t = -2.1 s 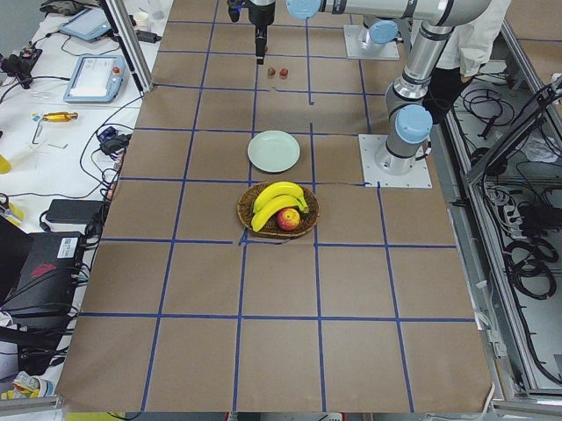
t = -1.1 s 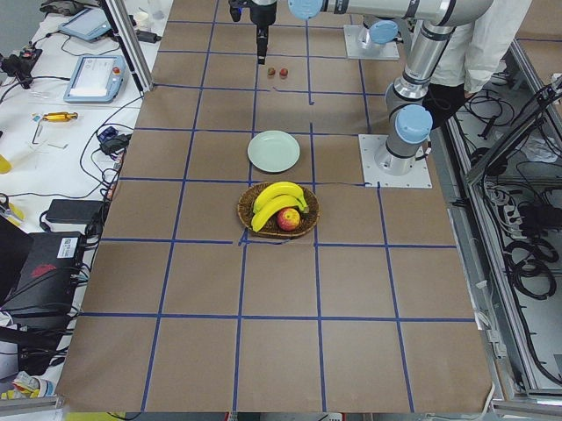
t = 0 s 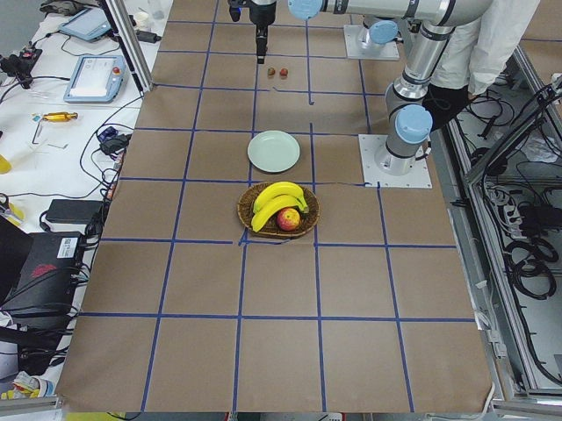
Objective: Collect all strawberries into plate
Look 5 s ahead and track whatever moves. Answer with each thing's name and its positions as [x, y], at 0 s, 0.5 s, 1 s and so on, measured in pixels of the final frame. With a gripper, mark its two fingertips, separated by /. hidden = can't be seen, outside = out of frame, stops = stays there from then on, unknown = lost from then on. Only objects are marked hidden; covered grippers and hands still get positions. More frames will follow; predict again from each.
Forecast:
small red strawberry: hidden hidden hidden hidden hidden hidden hidden [270, 87] [265, 103] [259, 104] [259, 104]
robot's right gripper: outside [261, 22]/[261, 10] [267, 49]/[266, 38] [266, 54]/[265, 43] [262, 50]/[261, 45] [252, 46]/[253, 42] [259, 66]/[260, 62] [275, 97]/[276, 93] [269, 92]/[272, 82] [265, 70]/[268, 59] [268, 73]/[270, 62]

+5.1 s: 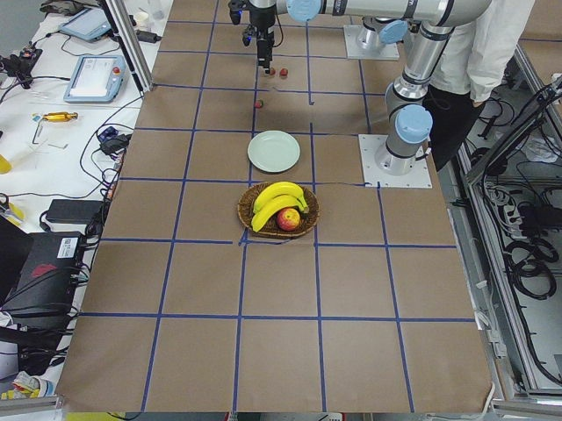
small red strawberry: [271, 72] [270, 71] [269, 71] [281, 88] [275, 95] [269, 96] stops
small red strawberry: [284, 73] [284, 73] [284, 73] hidden hidden hidden hidden [283, 73] [278, 77] [280, 92] [282, 108]
robot's right gripper: [269, 75]/[271, 63] [271, 76]/[272, 69] [261, 73]/[263, 69] [278, 94]/[280, 90] [283, 99]/[286, 89] [276, 80]/[278, 68] [282, 77]/[283, 65] [283, 76]/[284, 71] [278, 83]/[279, 79] [285, 103]/[287, 99] [274, 92]/[278, 82]

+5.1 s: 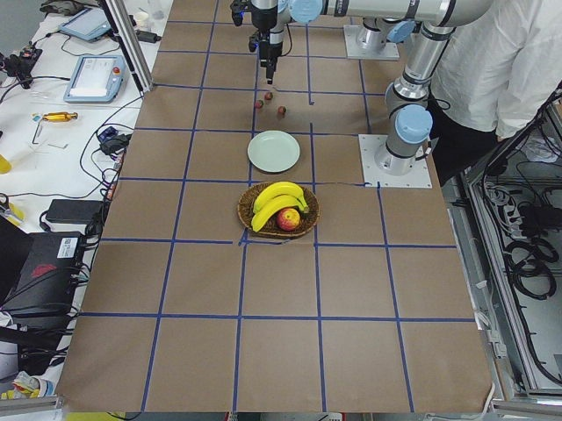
small red strawberry: [282, 111] [282, 111] [282, 111] [282, 111] [282, 111] [282, 111] [282, 111] [281, 111] [278, 118] [275, 126] [273, 138]
robot's left gripper: [264, 68]/[264, 51] [264, 68]/[264, 51] [263, 69]/[263, 51] [265, 72]/[265, 54] [270, 84]/[270, 68] [277, 107]/[278, 93] [281, 117]/[282, 104] [282, 116]/[282, 109] [277, 115]/[277, 110] [276, 141]/[277, 135] [277, 144]/[278, 133]
robot's right gripper: [270, 85]/[274, 73] [263, 33]/[265, 22] outside outside stops

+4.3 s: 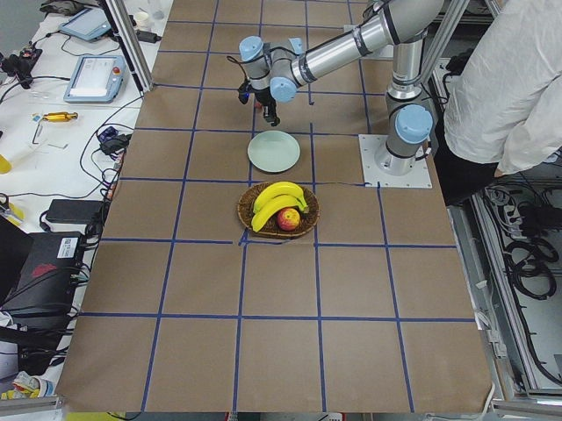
small red strawberry: [259, 104] [259, 104] [259, 104] hidden hidden hidden [257, 102] [263, 118] [272, 135] [278, 149] [279, 157]
small red strawberry: [276, 121] [274, 133] [273, 144] stops
robot's left gripper: [275, 128]/[275, 123] [280, 147]/[280, 140] [269, 130]/[269, 116] [260, 116]/[259, 102] [257, 112]/[256, 99] [256, 110]/[254, 97] [255, 106]/[255, 100] [257, 116]/[257, 109] [273, 149]/[275, 142] [278, 160]/[280, 153] [272, 137]/[273, 121]

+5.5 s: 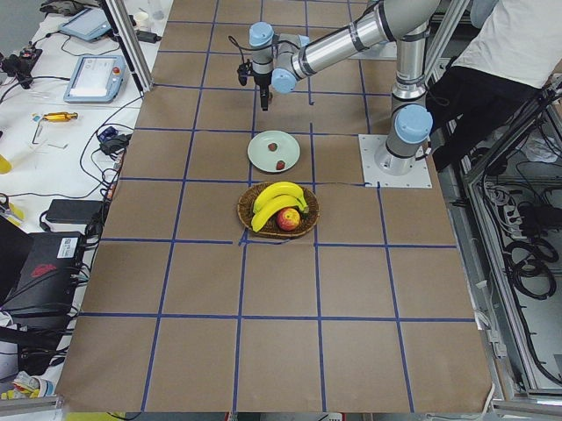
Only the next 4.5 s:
small red strawberry: [268, 96] [268, 96] [269, 96] [268, 110] [267, 127] [271, 139] [279, 147] [286, 155] [290, 159] [290, 159]
robot's left gripper: [263, 103]/[262, 88] [265, 103]/[264, 89] [270, 101]/[269, 94] [260, 102]/[260, 97] [266, 137]/[267, 131] [273, 155]/[274, 148] [261, 128]/[260, 112] [251, 74]/[251, 56] [253, 65]/[253, 47] [250, 64]/[253, 46]

